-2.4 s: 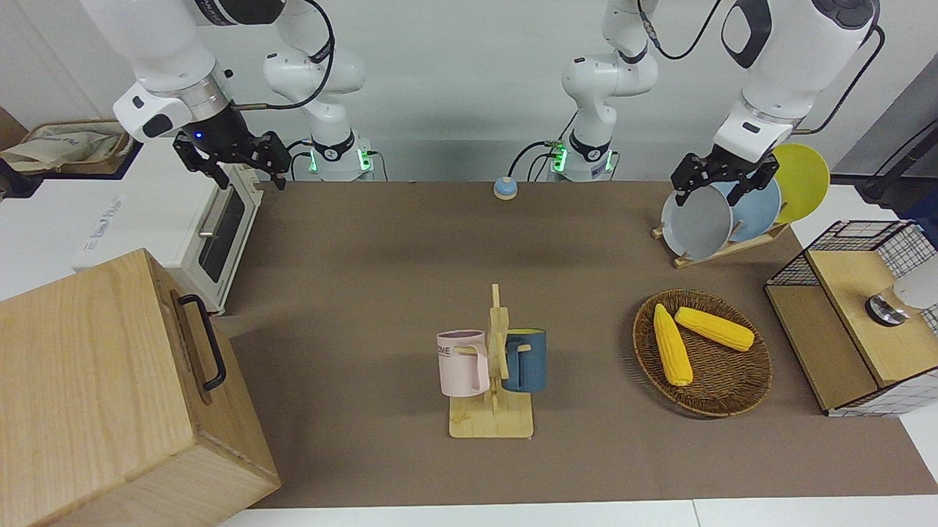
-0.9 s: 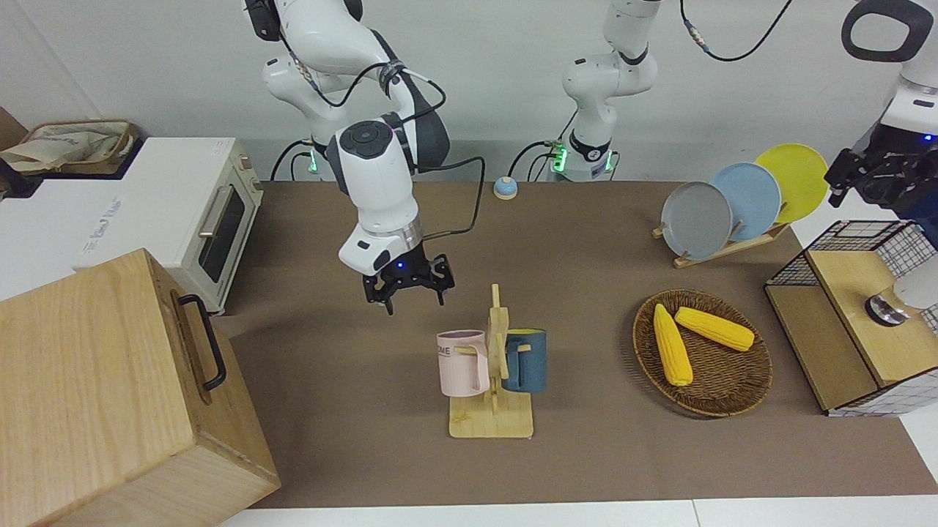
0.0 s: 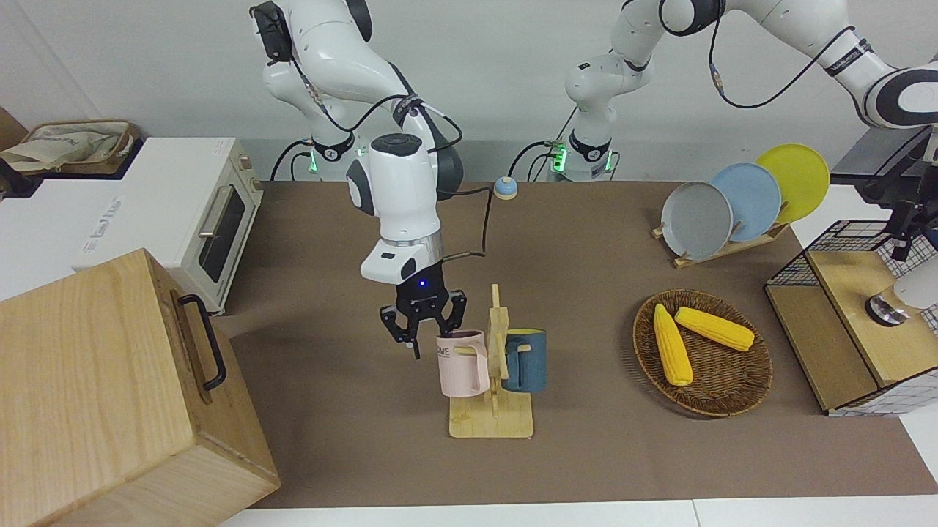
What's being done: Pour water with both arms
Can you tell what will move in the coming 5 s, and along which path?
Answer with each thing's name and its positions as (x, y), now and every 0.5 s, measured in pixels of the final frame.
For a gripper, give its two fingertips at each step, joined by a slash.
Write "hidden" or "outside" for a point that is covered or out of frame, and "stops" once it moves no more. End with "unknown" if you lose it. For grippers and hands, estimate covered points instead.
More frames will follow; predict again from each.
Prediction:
pink mug: (463, 363) (461, 364) (454, 364) (419, 356) (375, 344) (363, 304) (418, 261) (500, 251) (541, 258) (550, 261) (553, 262)
white bottle with metal cap: (910, 290) (910, 290) (911, 290) (916, 289) (920, 274) (903, 244) (867, 216) (808, 201) (758, 197) (727, 198) (717, 197)
left gripper: (416, 359)/(446, 346) (424, 357)/(441, 348) (426, 355)/(432, 349) (390, 346)/(396, 341) (347, 333)/(354, 327) (340, 294)/(347, 288) (408, 253)/(415, 247) (499, 244)/(505, 239) (541, 252)/(546, 246) (550, 253)/(557, 248) (538, 244)/(555, 242)
right gripper: (898, 259)/(926, 252) (902, 280)/(923, 267) (907, 299)/(922, 281) (920, 299)/(931, 280) (930, 284)/(936, 265) (905, 257)/(918, 238) (848, 234)/(875, 217) (781, 221)/(817, 207) (733, 214)/(771, 203) (703, 214)/(740, 203) (694, 212)/(731, 201)

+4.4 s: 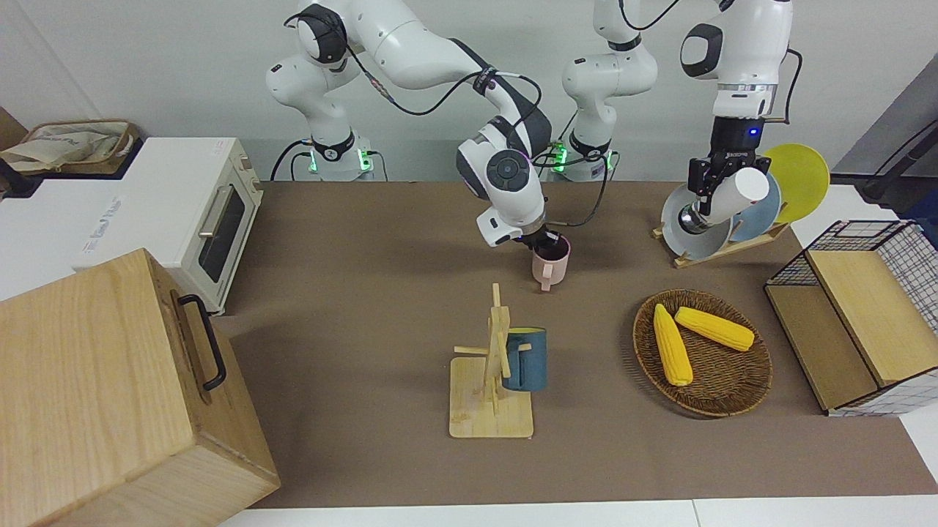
white bottle with metal cap: (728, 198) (723, 198) (686, 190) (647, 183) (611, 174) (583, 173) (575, 181) (569, 196) (565, 207) stops
left gripper: (550, 255)/(555, 249) (551, 246)/(565, 245) (458, 230)/(488, 230) (359, 213)/(404, 214) (256, 198)/(314, 200) (205, 187)/(264, 187) stops
right gripper: (703, 214)/(742, 203) (699, 214)/(736, 202) (664, 203)/(702, 195) (626, 191)/(666, 188) (589, 179)/(630, 180) (563, 175)/(603, 179) (555, 182)/(594, 186) (550, 196)/(589, 200) (546, 206)/(585, 210) stops

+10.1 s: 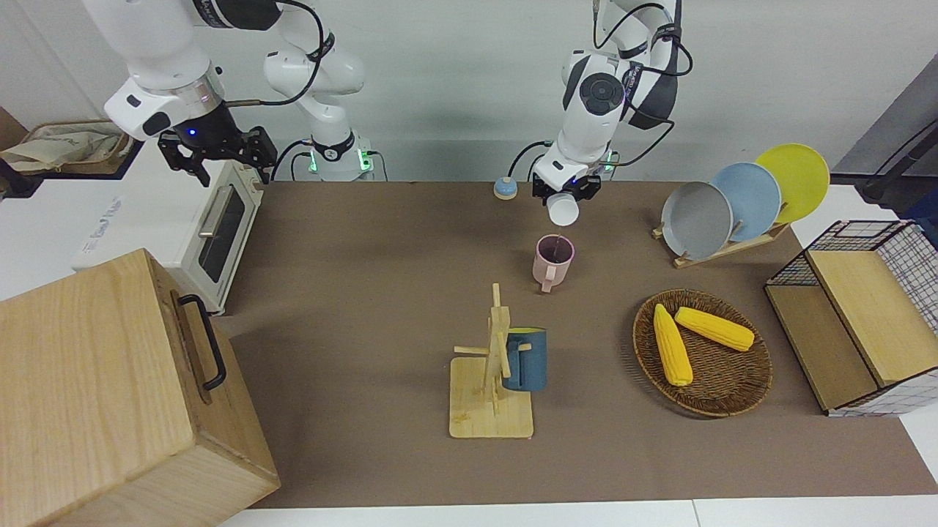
white bottle with metal cap: (561, 206) (563, 208) (559, 207) (565, 206) (594, 213) (656, 215) (725, 216) (838, 216) (905, 231) (910, 247) (912, 262)
right gripper: (542, 206)/(582, 208) (544, 211)/(583, 211) (539, 212)/(580, 211) (544, 213)/(585, 210) (574, 222)/(613, 215) (635, 228)/(670, 216) (704, 233)/(734, 217) (816, 238)/(841, 217) (900, 242)/(915, 223) (910, 255)/(923, 237) (916, 268)/(927, 250)

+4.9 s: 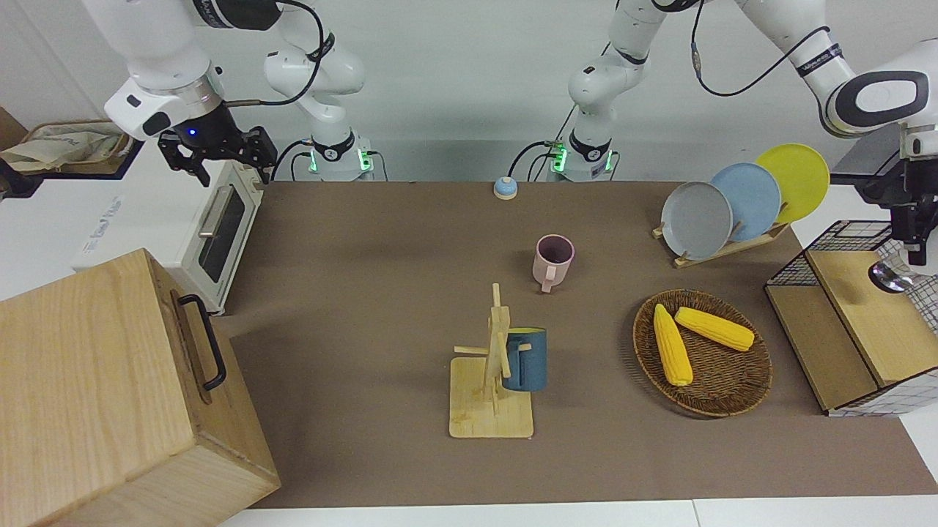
white bottle with metal cap: (913, 259) (909, 268) (906, 277) stops
right gripper: (917, 265)/(928, 247) (913, 275)/(924, 258) (908, 286)/(920, 268) (904, 292)/(919, 273) (904, 289)/(922, 270) (914, 279)/(931, 257) (923, 264)/(936, 243) (929, 248)/(936, 231) (907, 222)/(935, 221) (867, 209)/(914, 216) (816, 209)/(867, 210)

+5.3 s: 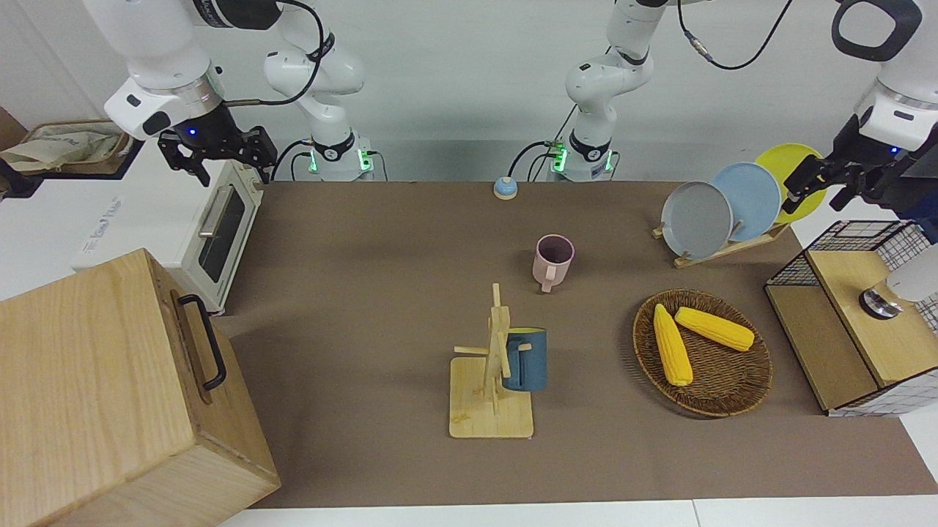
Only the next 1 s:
right gripper: (787, 211)/(837, 208) (727, 216)/(782, 215) (690, 214)/(746, 217)

